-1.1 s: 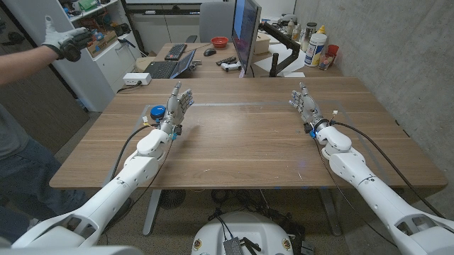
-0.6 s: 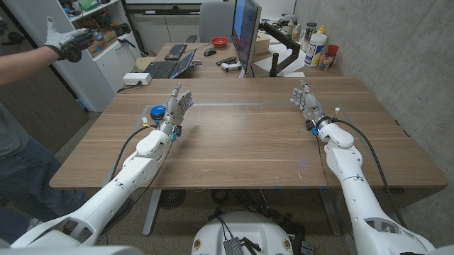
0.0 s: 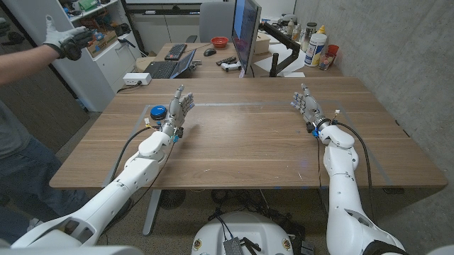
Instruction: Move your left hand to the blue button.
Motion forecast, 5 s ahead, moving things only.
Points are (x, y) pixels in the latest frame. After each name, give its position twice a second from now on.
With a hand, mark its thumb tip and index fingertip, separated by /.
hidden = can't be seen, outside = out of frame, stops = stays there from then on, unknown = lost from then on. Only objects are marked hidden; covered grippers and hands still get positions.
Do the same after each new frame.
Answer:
left robot hand: (182, 86)/(192, 94) (184, 85)/(192, 92) (182, 83)/(189, 89) (177, 82)/(184, 86) (172, 80)/(176, 84) (168, 79)/(169, 78) (164, 78)/(163, 72) (160, 76)/(157, 68) (159, 76)/(154, 63) (162, 79)/(154, 61) (165, 82)/(156, 61)
gloved human hand: (48, 16)/(85, 28) (49, 17)/(86, 28) (50, 18)/(87, 30) (48, 18)/(85, 30) (45, 18)/(82, 30) (40, 14)/(78, 22) (38, 11)/(75, 19) (37, 10)/(74, 18) (37, 10)/(75, 18) (40, 12)/(77, 20) (41, 14)/(78, 22)

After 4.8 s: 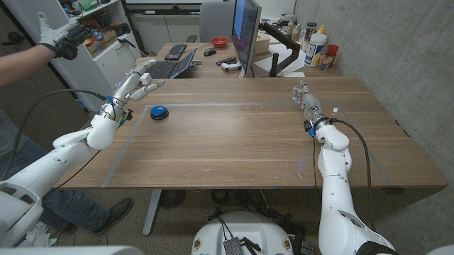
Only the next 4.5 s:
left robot hand: (165, 81)/(155, 61) (167, 82)/(157, 61) (166, 84)/(156, 64) (165, 87)/(155, 67) (160, 89)/(151, 70) (160, 91)/(151, 72) (163, 93)/(154, 74) (166, 96)/(157, 78) (170, 100)/(161, 83) (172, 102)/(163, 86)

